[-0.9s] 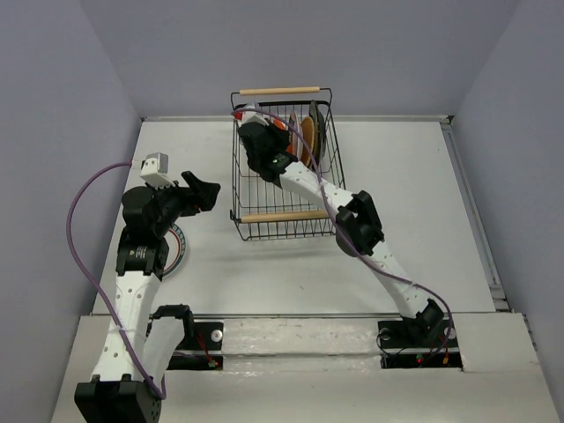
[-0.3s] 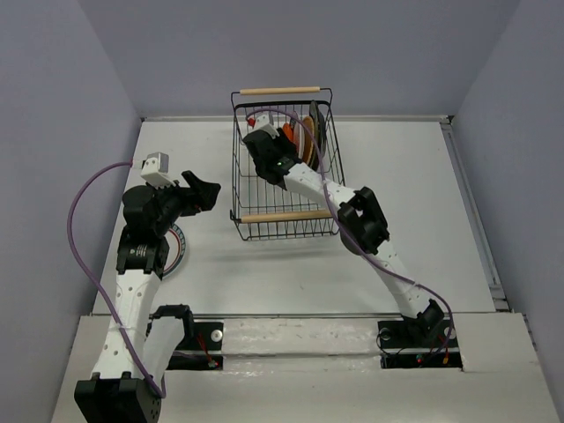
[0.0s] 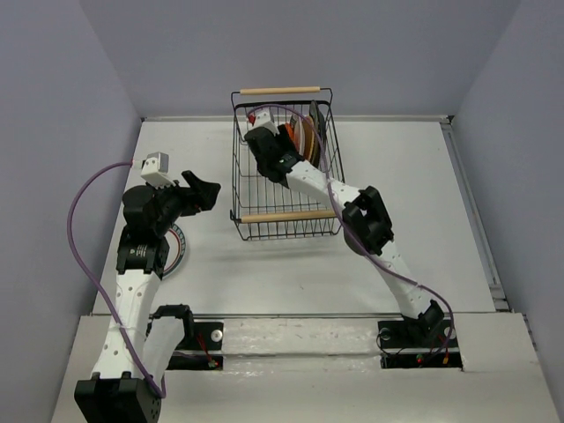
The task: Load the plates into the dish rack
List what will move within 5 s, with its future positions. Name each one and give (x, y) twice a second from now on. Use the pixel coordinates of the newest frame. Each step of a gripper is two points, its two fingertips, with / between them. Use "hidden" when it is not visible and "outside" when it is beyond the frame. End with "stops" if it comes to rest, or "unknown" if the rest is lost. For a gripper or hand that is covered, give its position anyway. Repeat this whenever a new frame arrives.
white plate with green and red rim: (154, 249) (154, 249) (154, 249) (164, 239) (173, 229) (179, 220) (182, 216) (182, 216) (182, 207) (190, 161) (238, 181)
robot's left gripper: (194, 188)/(218, 184) (185, 190)/(210, 182) (162, 220)/(184, 199) (169, 236)/(184, 219) (179, 217)/(191, 204) (165, 160)/(180, 146) (154, 240)/(168, 215) (171, 244)/(176, 228) (165, 224)/(165, 224) (151, 176)/(151, 176) (205, 187)/(205, 187)
robot's right gripper: (281, 148)/(295, 143) (264, 121)/(292, 111) (274, 162)/(298, 147) (286, 165)/(310, 149) (291, 166)/(315, 149) (296, 164)/(321, 147) (303, 166)/(327, 147) (302, 168)/(325, 149) (287, 175)/(308, 157) (265, 186)/(282, 167) (258, 171)/(277, 147)

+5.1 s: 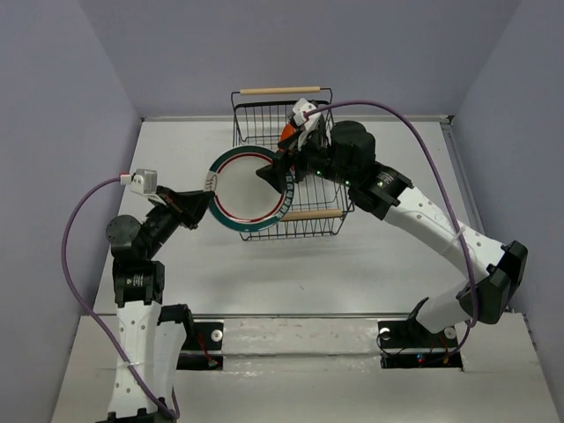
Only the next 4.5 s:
white plate with green and red rim: (249, 189) (249, 214) hidden hidden hidden hidden hidden hidden (270, 145) (270, 145)
robot's left gripper: (211, 190)/(211, 190) (207, 189)/(228, 200) (165, 189)/(194, 184) (174, 195)/(204, 191) (183, 196)/(213, 195) (184, 196)/(213, 195) (184, 197)/(214, 196) (184, 196)/(214, 196) (181, 195)/(211, 193) (173, 192)/(204, 190)
robot's right gripper: (256, 172)/(275, 147) (253, 190)/(253, 190) (271, 94)/(272, 94) (285, 110)/(286, 110) (286, 115)/(286, 115) (282, 130)/(283, 130) (281, 132)/(281, 131) (267, 140)/(285, 137) (285, 120)/(319, 115) (362, 179)/(393, 179)

